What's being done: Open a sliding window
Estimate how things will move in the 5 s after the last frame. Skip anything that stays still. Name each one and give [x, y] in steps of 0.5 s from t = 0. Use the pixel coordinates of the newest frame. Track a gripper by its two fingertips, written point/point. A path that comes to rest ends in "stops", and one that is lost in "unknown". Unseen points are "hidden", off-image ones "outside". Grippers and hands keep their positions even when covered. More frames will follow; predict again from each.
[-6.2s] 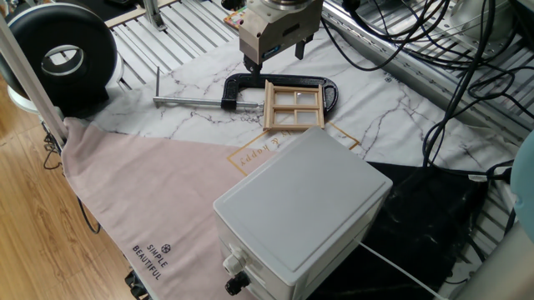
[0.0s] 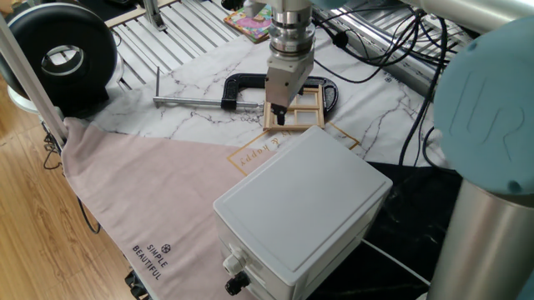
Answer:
gripper: [292, 107]/[293, 105] [296, 105]/[297, 103] [293, 104]/[294, 102] [297, 103]/[297, 101] [296, 114]/[298, 109] [300, 116]/[301, 114] [295, 116]/[296, 114] [297, 107]/[298, 105] [288, 97]/[289, 95] [278, 92]/[279, 90] [292, 102]/[293, 100]

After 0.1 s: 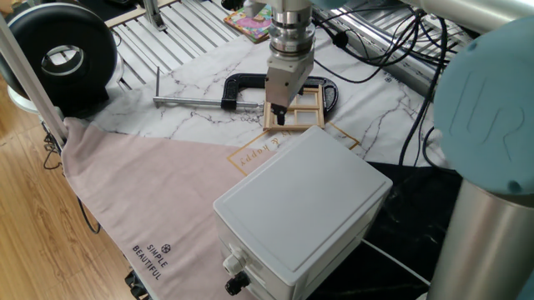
gripper: [292, 107]/[293, 105] [296, 105]/[297, 103] [293, 104]/[294, 102] [297, 103]/[297, 101] [296, 114]/[298, 109] [300, 116]/[301, 114] [295, 116]/[296, 114] [297, 107]/[298, 105] [288, 97]/[289, 95] [278, 92]/[279, 90] [292, 102]/[293, 100]

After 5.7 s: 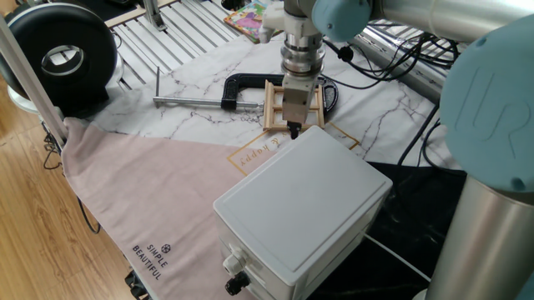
gripper: [300, 120]/[301, 118] [302, 126]/[303, 124] [300, 125]/[300, 124] [300, 126]/[301, 124] [302, 127]/[302, 125] [301, 128]/[301, 126] [298, 128]/[299, 126] [296, 128]/[297, 127] [295, 129]/[296, 127] [293, 129]/[294, 127] [290, 128]/[290, 126]

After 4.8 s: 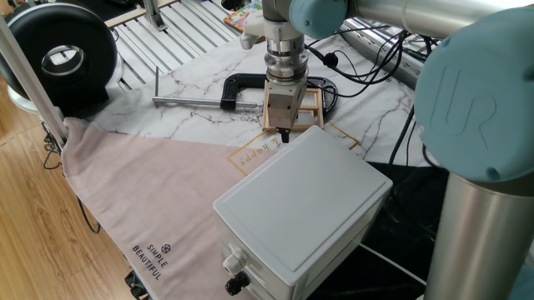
gripper: [291, 128]/[291, 126] [288, 129]/[289, 127] [285, 128]/[285, 126] [282, 128]/[283, 126] [280, 127]/[281, 125] [277, 127]/[277, 125] [271, 126]/[272, 124] [267, 125]/[268, 124] [271, 125]/[272, 123] [270, 122]/[272, 120] [254, 99]/[255, 97]

